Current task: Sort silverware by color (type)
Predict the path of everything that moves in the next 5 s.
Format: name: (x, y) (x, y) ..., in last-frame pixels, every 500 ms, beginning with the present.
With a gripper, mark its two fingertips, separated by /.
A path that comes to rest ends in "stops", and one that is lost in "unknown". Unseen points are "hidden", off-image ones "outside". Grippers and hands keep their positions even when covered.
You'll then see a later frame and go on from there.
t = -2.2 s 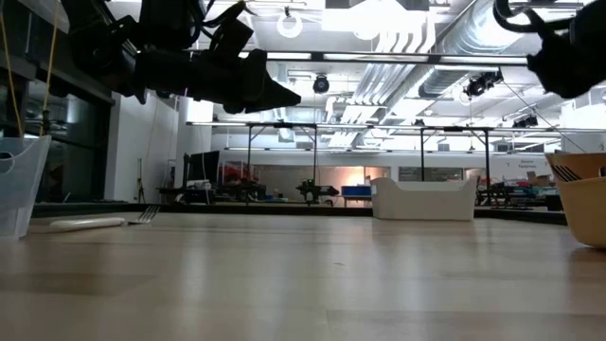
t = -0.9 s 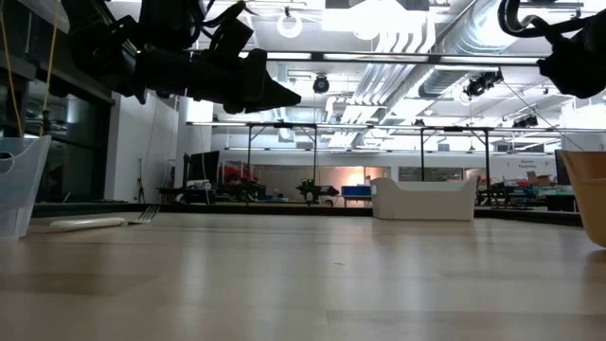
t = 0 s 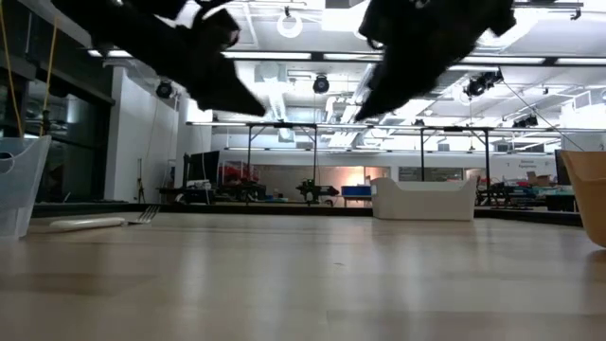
white-handled fork: (105, 222) (105, 222) (105, 222) (134, 222) (149, 224) (149, 224) (146, 223) (161, 213) (219, 172) (268, 118) (268, 91)
robot's left gripper: (267, 111)/(268, 111) (146, 177)/(149, 176) (120, 211)/(131, 212) (121, 226)/(124, 226) (182, 174)/(182, 174) (180, 209)/(185, 208) (171, 231)/(173, 231) (199, 203)/(199, 203) (253, 155)/(253, 155) (293, 86)/(293, 86) (298, 67)/(298, 67)
robot's right gripper: (357, 121)/(357, 121) (319, 100)/(319, 100) (317, 96)/(317, 96) (317, 87)/(317, 87) (317, 95)/(317, 95) (316, 90)/(316, 96) (316, 90)/(316, 96) (319, 100)/(319, 106) (325, 137)/(328, 150) (278, 111)/(288, 130) (262, 83)/(266, 92)

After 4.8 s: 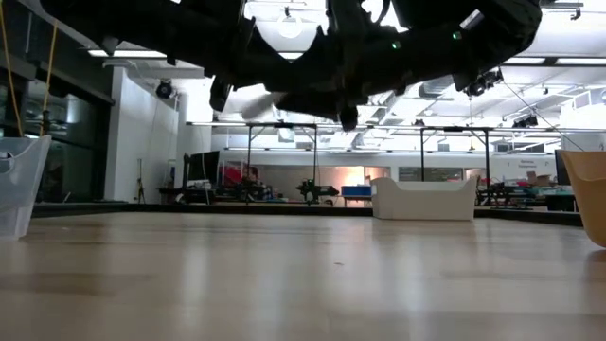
white-handled fork: (272, 99) (262, 81) (291, 158) (313, 221) (320, 221) (345, 224) (335, 223) (325, 222) (339, 223) (357, 217) (377, 192)
robot's left gripper: (296, 75)/(296, 75) (299, 64)/(299, 64) (293, 78)/(293, 78) (249, 119)/(249, 119) (237, 125)/(237, 125) stops
robot's right gripper: (264, 86)/(271, 104) (262, 80)/(263, 84) (277, 125)/(282, 132) (321, 187)/(334, 192) (294, 215)/(310, 217) (347, 210)/(355, 208) (346, 231)/(361, 229) (316, 212)/(334, 215) (323, 227)/(339, 228) (348, 231)/(349, 231) (364, 186)/(365, 186)

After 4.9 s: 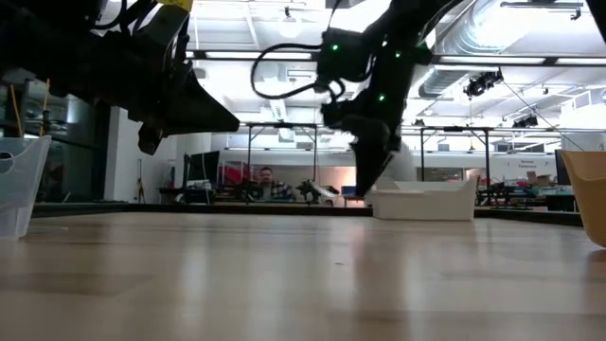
white-handled fork: (370, 193) (402, 189) (428, 186) hidden hidden hidden hidden hidden hidden hidden hidden
robot's left gripper: (237, 127)/(237, 127) (237, 127)/(237, 127) (238, 127)/(238, 127) (241, 122)/(241, 122) (255, 57)/(255, 57) (256, 68)/(256, 68) (221, 77)/(221, 77) (188, 76)/(188, 76) (173, 87)/(173, 87) (165, 92)/(165, 92) (167, 108)/(167, 108)
robot's right gripper: (357, 198)/(358, 198) (399, 154)/(400, 153) (419, 186)/(420, 185) (416, 193)/(417, 191) (399, 164)/(401, 164) (359, 122)/(359, 122) (403, 96)/(403, 96) (441, 101)/(441, 101) (459, 103)/(459, 103) (458, 103)/(458, 103) (456, 120)/(456, 120)

